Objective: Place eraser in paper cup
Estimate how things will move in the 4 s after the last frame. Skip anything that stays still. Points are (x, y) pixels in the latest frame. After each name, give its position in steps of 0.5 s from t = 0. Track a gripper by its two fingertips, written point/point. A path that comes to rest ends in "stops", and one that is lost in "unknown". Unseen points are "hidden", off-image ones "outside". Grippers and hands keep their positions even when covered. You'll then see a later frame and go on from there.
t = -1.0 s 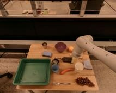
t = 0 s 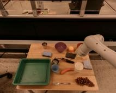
black eraser: (71, 56) (75, 58) (78, 60) (78, 62) (78, 63) stops
robot's right gripper: (75, 57)/(75, 56) (78, 58)/(78, 57) (82, 61)/(82, 60) (82, 63)/(82, 62) (81, 64)/(81, 63) (82, 64)/(81, 63) (82, 67)/(81, 61) (82, 70)/(80, 58) (82, 70)/(80, 58)

